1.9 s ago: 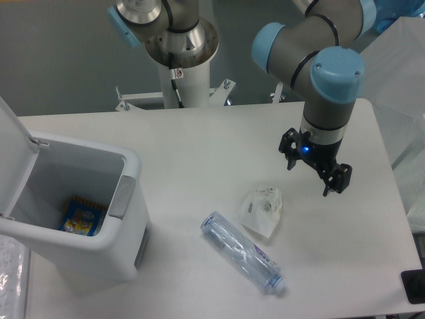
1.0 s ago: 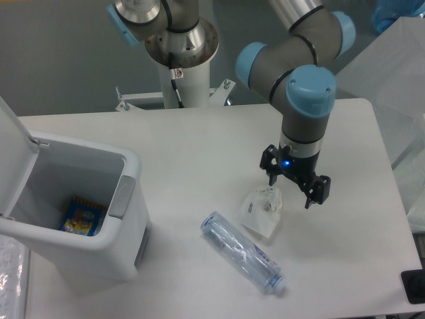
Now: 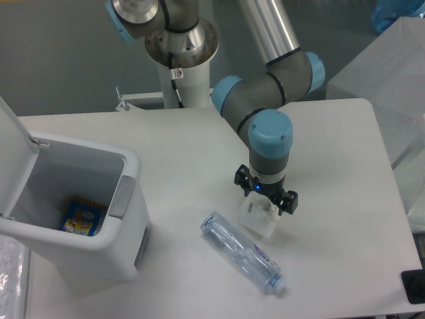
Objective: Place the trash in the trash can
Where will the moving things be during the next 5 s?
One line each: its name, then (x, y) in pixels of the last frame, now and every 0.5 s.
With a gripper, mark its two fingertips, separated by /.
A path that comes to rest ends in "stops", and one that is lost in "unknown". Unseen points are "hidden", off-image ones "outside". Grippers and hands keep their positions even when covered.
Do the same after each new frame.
crumpled white wrapper: (262, 211) (261, 212) (261, 213) (261, 214) (262, 219) (242, 233) (207, 236) (138, 211) (77, 191) (71, 202) (85, 212)
gripper: (280, 210)/(249, 193) (284, 212)/(253, 196) (275, 211)/(255, 200) (271, 209)/(262, 205) (273, 215)/(264, 211) (269, 224)/(258, 220) (225, 230)/(212, 225) (151, 206)/(136, 199) (95, 184)/(79, 174) (92, 188)/(51, 159) (112, 193)/(65, 163)

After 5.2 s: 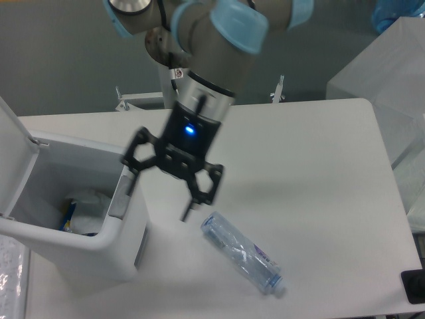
clear plastic bottle: (243, 253) (243, 253) (243, 253) (243, 253) (243, 253) (243, 253) (243, 252) (246, 251) (244, 251) (221, 256) (198, 260)
gripper: (156, 204)/(108, 178) (250, 253)/(204, 241) (270, 253)/(229, 255) (283, 252)/(246, 261) (287, 256)/(252, 269) (279, 257)/(246, 272) (274, 258)/(243, 274) (264, 264)/(247, 272) (266, 264)/(248, 272) (257, 280)/(235, 288) (226, 290)/(196, 288)

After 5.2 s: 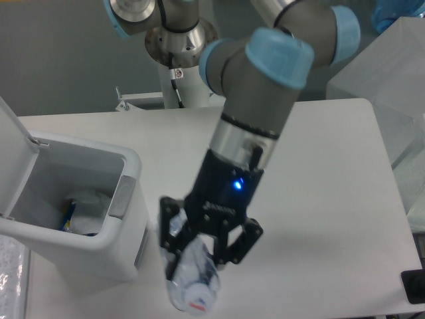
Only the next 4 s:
clear plastic bottle: (187, 263) (103, 233) (45, 219) (63, 220) (82, 220) (92, 221) stops
gripper: (204, 282)/(170, 275) (118, 253)/(80, 238) (58, 242)/(22, 225) (61, 232)/(24, 209) (83, 234)/(33, 202) (197, 238)/(146, 214) (282, 235)/(233, 218) (305, 225)/(260, 210) (311, 207)/(277, 187)

